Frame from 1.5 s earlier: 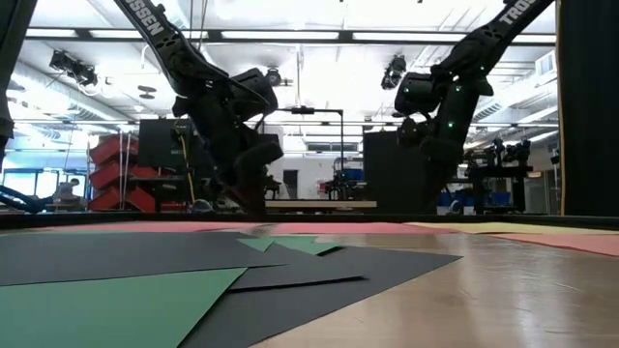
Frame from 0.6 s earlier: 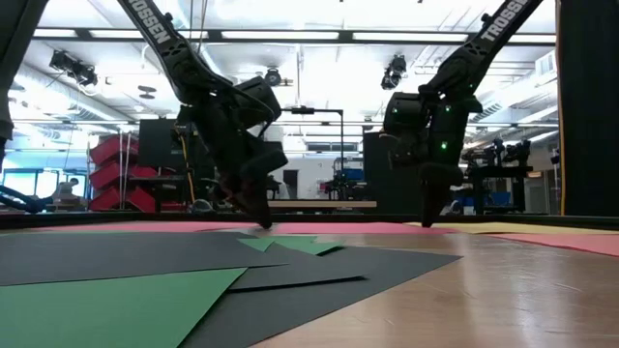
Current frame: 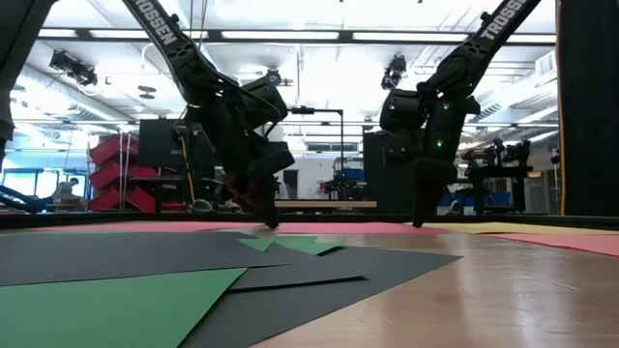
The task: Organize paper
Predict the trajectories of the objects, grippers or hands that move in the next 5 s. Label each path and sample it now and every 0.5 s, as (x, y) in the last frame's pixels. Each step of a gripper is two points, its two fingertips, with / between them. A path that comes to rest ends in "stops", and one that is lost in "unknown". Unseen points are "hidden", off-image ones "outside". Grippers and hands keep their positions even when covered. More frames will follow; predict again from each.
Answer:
robot's left gripper: (275, 231)/(275, 231) (272, 223)/(272, 223) (262, 232)/(262, 232) (272, 238)/(272, 238) (276, 236)/(276, 236) (277, 229)/(277, 229) (283, 183)/(283, 183) stops
robot's right gripper: (415, 225)/(415, 225) (417, 211)/(417, 211) (425, 234)/(425, 234) (425, 234)/(425, 234) (429, 227)/(429, 227) (417, 203)/(417, 203) (379, 202)/(379, 202) (369, 216)/(369, 216) (373, 235)/(373, 235) (380, 238)/(380, 238) (385, 240)/(385, 240)

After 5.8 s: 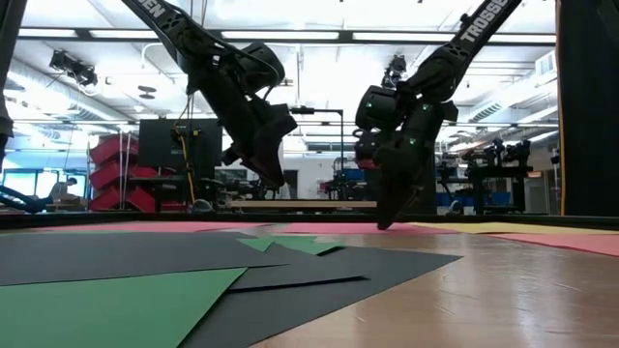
robot's left gripper: (282, 185)/(282, 185) (282, 185)/(282, 185) (279, 172)/(279, 172) (192, 172)/(192, 172) (179, 197)/(181, 197) (156, 210)/(172, 213) (152, 228)/(172, 229) (165, 214)/(184, 213) (191, 212)/(205, 212) (162, 237)/(171, 241) (195, 233)/(200, 234)
robot's right gripper: (384, 230)/(384, 230) (379, 225)/(379, 225) (362, 188)/(362, 188) (305, 146)/(305, 146) (259, 175)/(260, 176) (264, 176)/(273, 184) (271, 179)/(282, 189) (279, 167)/(287, 183) (309, 158)/(312, 168) (305, 163)/(304, 169) (292, 171)/(296, 182)

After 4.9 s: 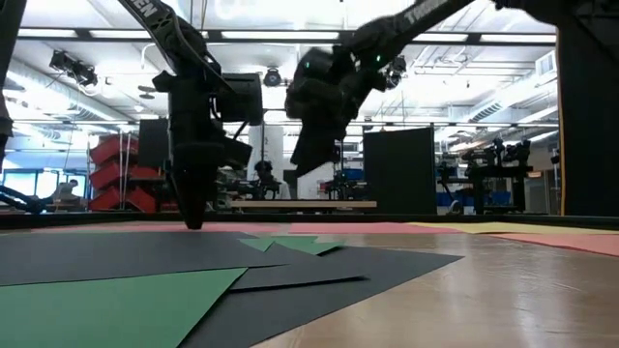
pink paper sheet: (164, 227) (153, 227) (97, 224) (97, 224) (97, 224) (97, 224) (97, 224) (94, 225) (137, 227) (163, 226) (166, 226)
black paper sheet: (111, 252) (111, 252) (97, 251) stops
black paper sheet: (213, 261) (213, 261) (193, 258) stops
black paper sheet: (261, 282) (261, 282) (236, 277) stops
green paper sheet: (256, 242) (256, 242) (234, 241) stops
robot's left gripper: (190, 234)/(196, 234) (174, 238)/(173, 237) (168, 211)/(166, 208) (144, 185)/(146, 185) (118, 164)/(135, 160) (62, 170)/(78, 168) (90, 209)/(100, 211) (96, 235)/(102, 238) (146, 228)/(149, 231) (166, 201)/(172, 205) (178, 168)/(184, 165)
robot's right gripper: (292, 162)/(295, 173) (295, 175)/(299, 185) (288, 174)/(292, 185) (265, 160)/(271, 172) (274, 167)/(278, 179) (269, 164)/(273, 176) (266, 163)/(272, 174) (283, 172)/(288, 183) (291, 178)/(295, 187) (294, 179)/(297, 190) (325, 180)/(320, 194)

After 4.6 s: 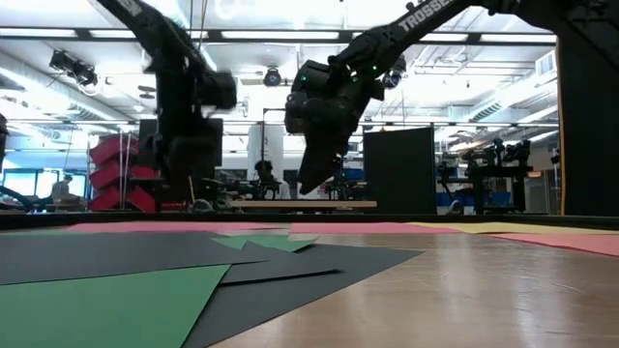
black paper sheet: (95, 251) (95, 251) (95, 251) (97, 251) (100, 251) (101, 251) (98, 251) (97, 251) (105, 254) (120, 256) (132, 253)
black paper sheet: (191, 258) (191, 258) (191, 258) (193, 258) (196, 257) (196, 257) (191, 256) (189, 257) (202, 260) (222, 258) (228, 246)
black paper sheet: (233, 277) (233, 277) (233, 277) (234, 277) (235, 276) (234, 275) (228, 273) (224, 274) (241, 278) (264, 281) (270, 273)
green paper sheet: (88, 302) (88, 302) (88, 302) (92, 302) (97, 302) (100, 301) (97, 300) (92, 301) (101, 304) (119, 307) (120, 301)
green paper sheet: (232, 241) (232, 241) (232, 241) (233, 241) (235, 241) (234, 241) (229, 240) (226, 240) (236, 241) (248, 236) (246, 226)
robot's left gripper: (174, 189)/(181, 192) (179, 170)/(184, 165) (180, 212)/(186, 205) (189, 241)/(195, 236) (189, 240)/(195, 236) (201, 234)/(207, 230) (204, 233)/(211, 229) (196, 198)/(201, 191) (125, 270)/(122, 269) (145, 268)/(143, 266) (156, 266)/(154, 264)
robot's right gripper: (299, 178)/(302, 190) (337, 198)/(330, 212) (373, 225)/(364, 242) (338, 194)/(336, 218) (320, 216)/(331, 238) (311, 223)/(326, 242) (291, 208)/(306, 228) (306, 224)/(321, 241) (312, 226)/(327, 244) (314, 225)/(330, 244) (311, 221)/(326, 240)

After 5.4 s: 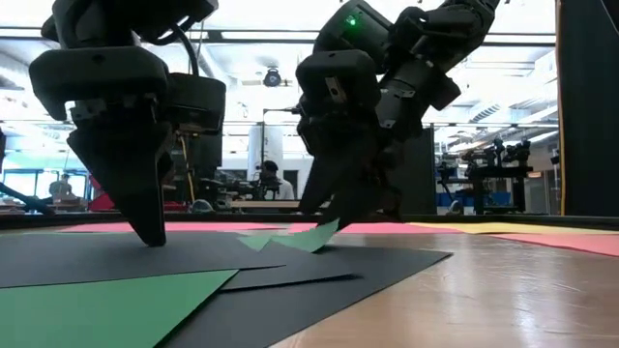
black paper sheet: (116, 253) (124, 254) (132, 254) (121, 254) (100, 252) (96, 252) (112, 252) (130, 254) stops
black paper sheet: (210, 261) (219, 261) (230, 261) (218, 261) (187, 259) (182, 258) (205, 255) (229, 244) (226, 239) (220, 234) (219, 233)
black paper sheet: (259, 284) (274, 285) (286, 286) (269, 284) (229, 278) (221, 277) (245, 277) (282, 260) (287, 243) (274, 226) (272, 221)
green paper sheet: (86, 304) (101, 305) (114, 306) (96, 305) (64, 298) (60, 296) (81, 299) (125, 302) (134, 303) (125, 301) (119, 301)
green paper sheet: (253, 239) (261, 236) (270, 236) (263, 238) (240, 239) (235, 241) (247, 237) (257, 219) (254, 212) stops
robot's left gripper: (144, 270)/(139, 269) (159, 267)/(157, 264) (173, 262)/(171, 258) (157, 266)/(152, 264) (154, 222)/(149, 216) (124, 234)/(118, 232) (147, 260)/(144, 257) (166, 255)/(163, 250) (157, 258)/(153, 255) stops
robot's right gripper: (305, 213)/(318, 233) (299, 205)/(311, 226) (312, 218)/(318, 230) (316, 227)/(316, 227) (315, 218)/(315, 218) (325, 233)/(326, 233) (325, 219)/(343, 249) (304, 197)/(323, 234) (309, 181)/(324, 224) (305, 162)/(319, 211) (297, 142)/(310, 192)

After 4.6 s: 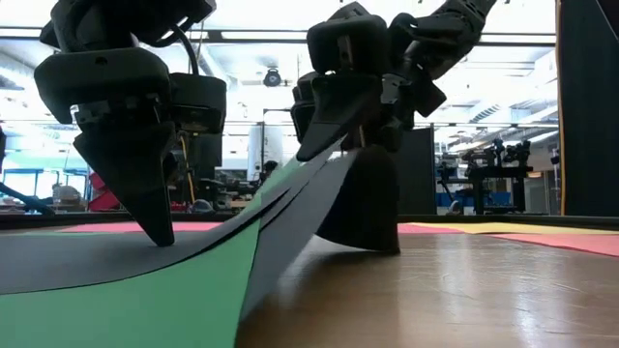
black paper sheet: (126, 255) (126, 255) (126, 255) (126, 255) (124, 254) (114, 253) (114, 250) (117, 245) (115, 245) (115, 243) (110, 239)
black paper sheet: (219, 233) (219, 233) (219, 251) (219, 258) (219, 258) (206, 255) (198, 252) (193, 249) (189, 250) (189, 248) (182, 235)
black paper sheet: (271, 222) (272, 221) (274, 271) (275, 284) (276, 286) (262, 285) (252, 283) (245, 281) stops
green paper sheet: (122, 301) (119, 301) (117, 302) (118, 304) (105, 305) (81, 303) (71, 301) (66, 298) (61, 299) (64, 297) (67, 288)
green paper sheet: (251, 209) (251, 209) (258, 229) (259, 234) (262, 234) (250, 231) (240, 224) (232, 217) (227, 215) stops
robot's left gripper: (156, 259)/(152, 256) (156, 259)/(152, 256) (158, 259)/(155, 255) (160, 258)/(156, 254) (163, 257)/(159, 252) (156, 249)/(150, 244) (140, 240)/(130, 236) (236, 146)/(225, 135) (253, 179)/(236, 154) (265, 215)/(246, 188) (266, 224)/(252, 199)
robot's right gripper: (303, 160)/(317, 208) (303, 142)/(317, 192) (314, 161)/(327, 202) (301, 182)/(316, 219) (288, 214)/(303, 245) (286, 219)/(291, 230) (290, 222)/(290, 222) (283, 207)/(283, 207) (277, 212)/(277, 212) (274, 214)/(274, 214) (268, 194)/(268, 194)

